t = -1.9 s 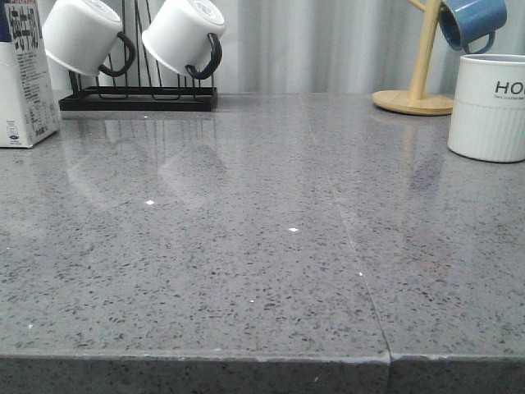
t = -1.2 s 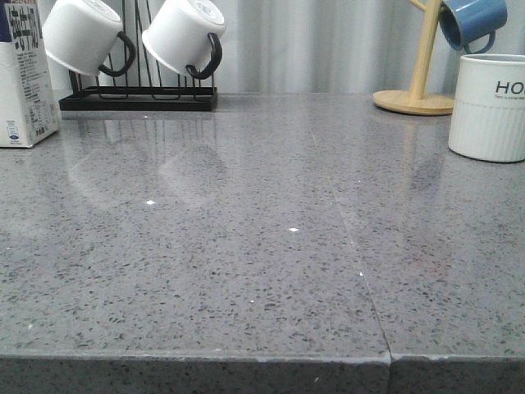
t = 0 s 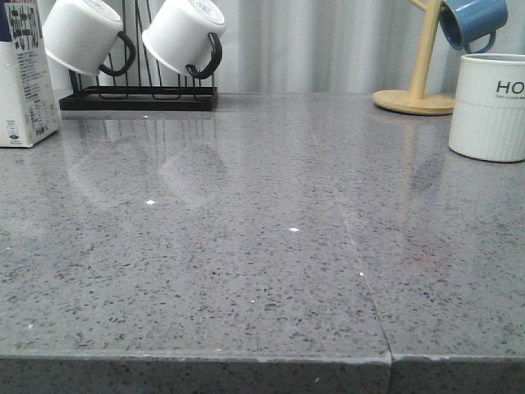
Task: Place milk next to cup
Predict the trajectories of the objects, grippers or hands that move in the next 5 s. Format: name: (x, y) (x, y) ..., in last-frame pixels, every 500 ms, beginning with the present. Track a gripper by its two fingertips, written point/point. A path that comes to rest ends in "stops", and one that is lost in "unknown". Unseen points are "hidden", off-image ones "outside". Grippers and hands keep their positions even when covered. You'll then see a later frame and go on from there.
white HOME mug: (497, 108) (497, 108) (496, 106) (492, 96) (488, 86) (417, 64) (322, 74) (303, 109) stops
robot's right gripper: outside outside outside outside outside (455, 53)/(458, 53) (335, 89)/(338, 89) (329, 107)/(334, 106) (335, 112)/(352, 111) (437, 52)/(445, 52) outside

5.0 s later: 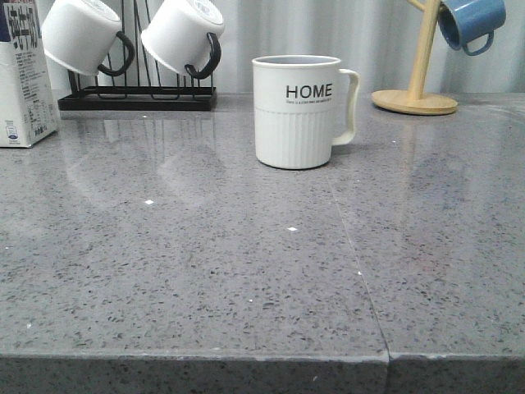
blue and white milk carton: (18, 70) (18, 70) (18, 70) (18, 70) (18, 70) (18, 70) (85, 68) (152, 66) (184, 71) (206, 77) (206, 77)
robot's left gripper: outside outside outside outside outside outside outside outside (171, 21)/(213, 12) (165, 24)/(226, 11) outside

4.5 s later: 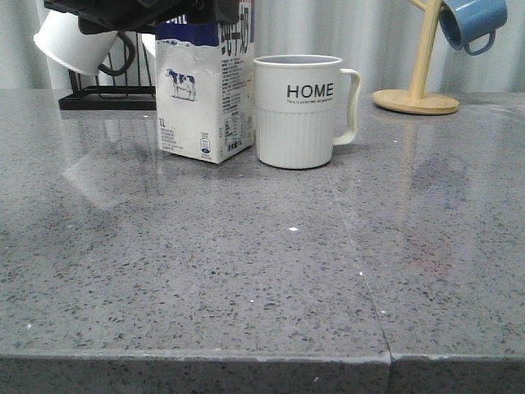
robot's left gripper: (165, 24)/(226, 11) outside outside outside outside outside outside outside outside stops

